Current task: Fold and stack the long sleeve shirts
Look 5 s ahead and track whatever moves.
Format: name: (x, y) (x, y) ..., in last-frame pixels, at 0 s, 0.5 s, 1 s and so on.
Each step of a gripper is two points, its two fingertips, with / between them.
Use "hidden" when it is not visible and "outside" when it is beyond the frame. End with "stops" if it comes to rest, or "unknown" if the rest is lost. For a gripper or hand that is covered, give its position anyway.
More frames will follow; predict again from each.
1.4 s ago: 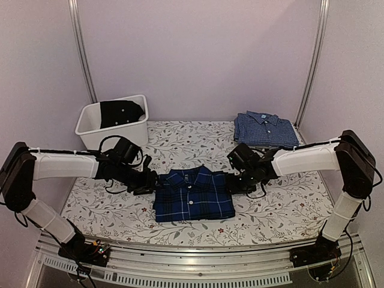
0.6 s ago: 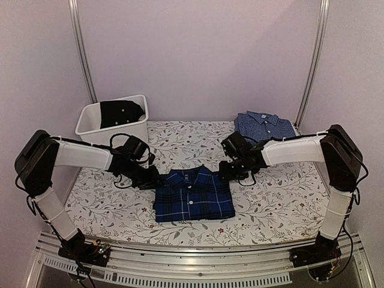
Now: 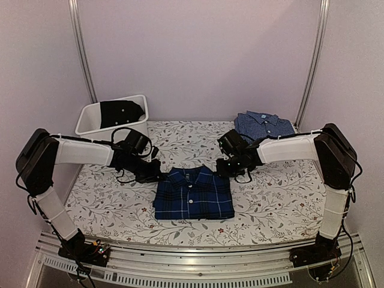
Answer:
dark blue plaid shirt: (194, 194) (194, 194) (195, 193) (195, 193) (195, 193) (198, 196) (199, 197) (199, 197) (199, 197) (195, 197) (175, 193)
robot's left gripper: (164, 179)/(164, 179) (166, 174)/(166, 174) (168, 177)/(169, 177) (153, 184)/(160, 183) (155, 198)/(158, 197) (160, 210)/(160, 210) (154, 208)/(160, 206) (154, 200)/(165, 197) (160, 201)/(170, 199) (167, 200)/(168, 200) (142, 191)/(143, 191)
robot's right gripper: (220, 173)/(223, 172) (223, 170)/(224, 170) (230, 177)/(230, 177) (230, 179)/(232, 179) (230, 181)/(232, 181) (230, 183)/(233, 183) (229, 182)/(235, 183) (224, 164)/(246, 166) (236, 162)/(259, 164) (240, 156)/(262, 158) (242, 156)/(265, 156)

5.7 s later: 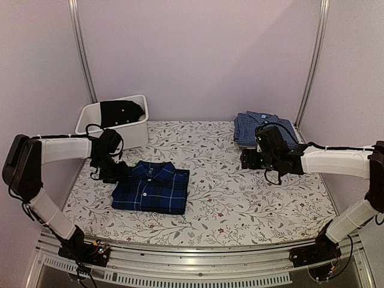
blue small-check shirt: (266, 130) (266, 130) (266, 130) (266, 130) (266, 130) (265, 135) (254, 152) (238, 164) stops
robot's left gripper: (116, 182)/(127, 181) (116, 159)/(133, 156) (124, 154)/(140, 150) (126, 152)/(142, 149) (129, 152)/(144, 148) (131, 159)/(146, 155) (130, 164)/(144, 159) (127, 168)/(142, 163) (116, 168)/(132, 161) (113, 184)/(128, 175) (115, 193)/(128, 184)
robot's right gripper: (242, 157)/(262, 158) (237, 150)/(253, 150) (238, 146)/(250, 147) (238, 149)/(248, 150) (248, 147)/(248, 147) (251, 157)/(251, 157) (225, 181)/(226, 181) (210, 190)/(212, 190) (184, 187)/(198, 188) (177, 187)/(190, 187) (174, 187)/(187, 187)

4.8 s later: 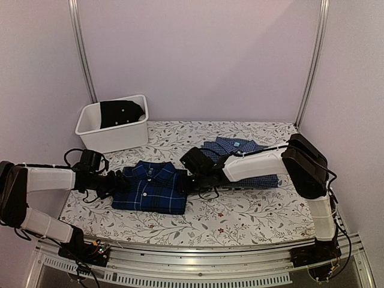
dark blue plaid shirt: (152, 188) (153, 188) (153, 188) (153, 188) (153, 188) (153, 186) (152, 178) (163, 164) (201, 152) (230, 152) (240, 154)
robot's left gripper: (114, 191)/(129, 182) (120, 196)/(131, 189) (112, 191)/(126, 182) (120, 191)/(130, 186) (128, 189)/(128, 189) (127, 184)/(127, 184) (126, 175)/(126, 175) (135, 156)/(135, 156) (178, 144)/(178, 143) (207, 145)/(207, 145) (213, 149)/(214, 148)
robot's right gripper: (176, 189)/(189, 188) (175, 181)/(188, 181) (177, 179)/(190, 178) (177, 180)/(188, 179) (177, 181)/(179, 181) (177, 178)/(177, 178) (174, 170)/(174, 170) (177, 148)/(177, 148) (228, 140)/(229, 140) (258, 140)/(259, 140) (266, 143)/(266, 143)

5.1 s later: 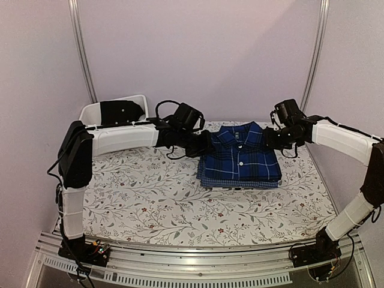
dark blue plaid shirt: (241, 155) (242, 160) (242, 160) (242, 160) (242, 160) (242, 160) (242, 160) (243, 160) (249, 155) (256, 150) (273, 142)
blue small-check shirt: (238, 164) (238, 165) (238, 165) (238, 165) (238, 165) (238, 165) (238, 165) (239, 164) (244, 161) (252, 156) (269, 148)
robot's left gripper: (214, 151)/(214, 150) (202, 156)/(212, 152) (202, 154)/(209, 152) (197, 160)/(204, 158) (178, 150)/(195, 146) (161, 145)/(182, 141) (154, 145)/(174, 139) (151, 145)/(171, 140) stops
robot's right gripper: (267, 143)/(267, 143) (267, 144)/(279, 146) (263, 141)/(274, 142) (264, 149)/(274, 151) (239, 147)/(257, 147) (197, 171)/(221, 167) (179, 196)/(203, 193) (177, 198)/(200, 196) (182, 189)/(205, 188) (199, 171)/(220, 174) (222, 163)/(242, 166)

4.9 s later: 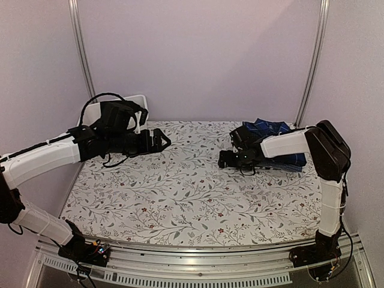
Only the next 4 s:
dark blue plaid shirt: (272, 142) (279, 138) (283, 136) stops
blue small-check shirt: (268, 148) (276, 144) (280, 142) stops
robot's left gripper: (149, 147)/(170, 142) (149, 147)/(170, 142) (149, 148)/(170, 142) (149, 148)/(170, 142) (150, 148)/(170, 142) (150, 148)/(170, 142) (150, 146)/(170, 142) (144, 140)/(164, 136) (143, 142)/(163, 138)
robot's right gripper: (220, 163)/(240, 166) (233, 160)/(252, 163) (239, 158)/(258, 161) (240, 157)/(258, 160) (236, 155)/(255, 158) (227, 142)/(248, 145) (239, 129)/(260, 133) (258, 125)/(277, 129) (263, 124)/(282, 128)

